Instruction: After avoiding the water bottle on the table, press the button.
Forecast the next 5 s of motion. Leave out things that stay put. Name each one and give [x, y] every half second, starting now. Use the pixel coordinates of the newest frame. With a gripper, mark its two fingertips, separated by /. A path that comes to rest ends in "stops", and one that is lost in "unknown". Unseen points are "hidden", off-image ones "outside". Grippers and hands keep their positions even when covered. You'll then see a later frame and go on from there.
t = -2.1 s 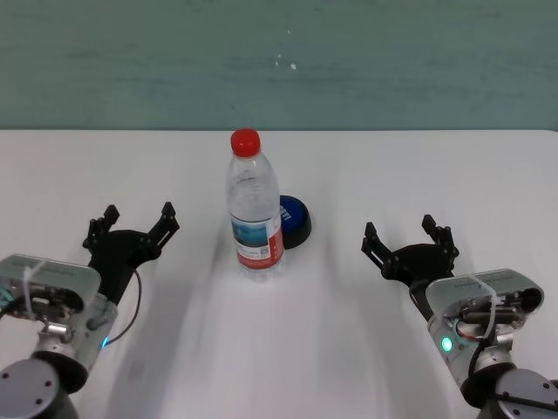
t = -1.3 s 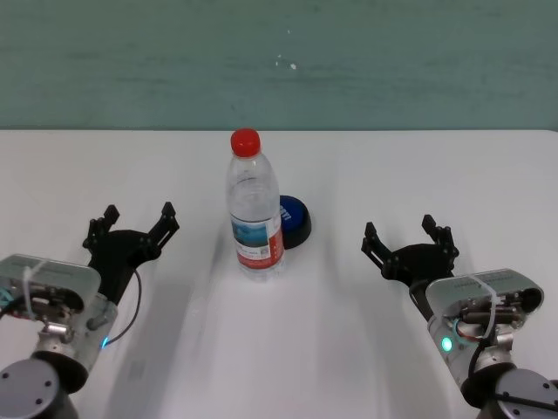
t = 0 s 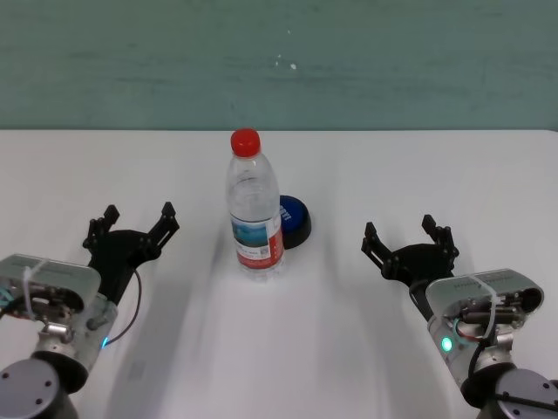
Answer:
robot's left gripper: [100, 199]/[156, 206] [102, 207]/[158, 215] [98, 215]/[155, 226] [89, 219]/[146, 232] [86, 223]/[143, 239] [91, 225]/[148, 244] [99, 224]/[157, 244] [105, 221]/[163, 242] [111, 220]/[168, 241] [118, 220]/[175, 240] [127, 218]/[184, 240]

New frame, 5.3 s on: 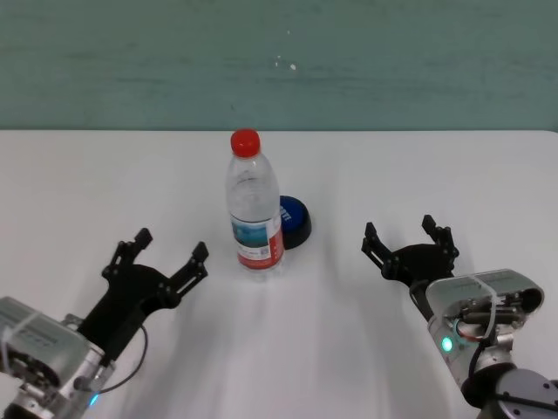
robot's left gripper: [134, 219]/[190, 241] [142, 221]/[198, 243] [147, 221]/[202, 243] [152, 220]/[207, 242] [156, 219]/[211, 241] [159, 219]/[214, 241] [161, 218]/[216, 240] [162, 217]/[216, 239] [160, 216]/[214, 238] [151, 215]/[206, 237] [137, 216]/[192, 235]

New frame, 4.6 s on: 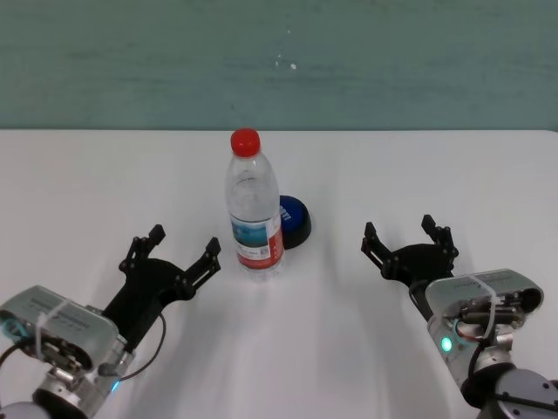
robot's left gripper: [149, 216]/[203, 236] [135, 216]/[190, 235] [126, 215]/[181, 233] [119, 206]/[175, 224] [119, 197]/[174, 214] [125, 187]/[179, 205] [132, 176]/[185, 195] [136, 167]/[188, 186] [139, 156]/[191, 175] [144, 149]/[196, 170] [149, 145]/[201, 166]

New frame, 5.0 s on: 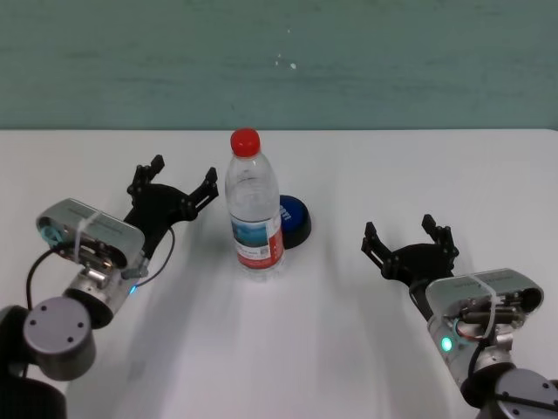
robot's left gripper: [149, 145]/[201, 166] [152, 141]/[204, 162] [158, 140]/[209, 160] [160, 139]/[211, 160] [153, 138]/[205, 158] [135, 141]/[187, 159] [113, 149]/[166, 165] [97, 160]/[152, 176] [90, 175]/[145, 191] [91, 189]/[147, 207] [97, 196]/[153, 214]

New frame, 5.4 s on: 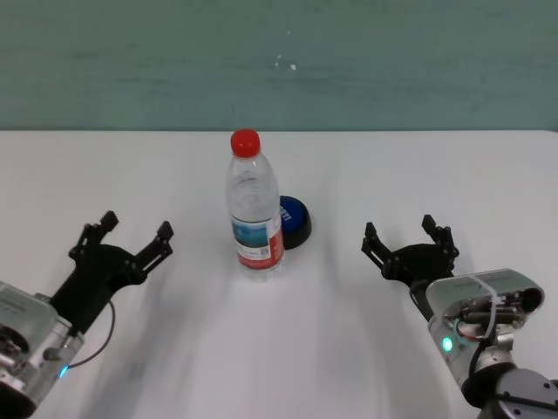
robot's left gripper: [100, 200]/[155, 219] [104, 209]/[160, 229] [109, 218]/[165, 239] stops
robot's right gripper: [366, 219]/[420, 212] [366, 219]/[420, 212] [366, 219]/[420, 212] [362, 219]/[416, 212] [358, 214]/[411, 204] [356, 201]/[407, 188] [348, 188]/[398, 172] [336, 175]/[384, 157] [318, 161]/[365, 141] [300, 157]/[344, 137] [286, 162]/[329, 142]

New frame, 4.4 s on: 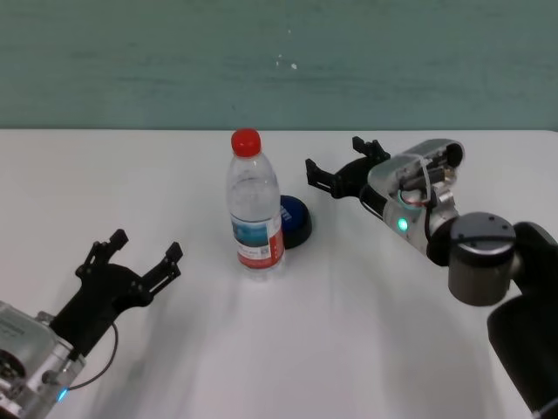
robot's right gripper: [304, 157]/[348, 136] [288, 161]/[331, 140] [282, 168]/[324, 147] [279, 174]/[320, 154] [279, 182]/[319, 163] [279, 188]/[320, 171] [282, 183]/[323, 165] [287, 170]/[330, 151] [295, 168]/[340, 148] [307, 172]/[355, 152] [316, 181]/[366, 161]

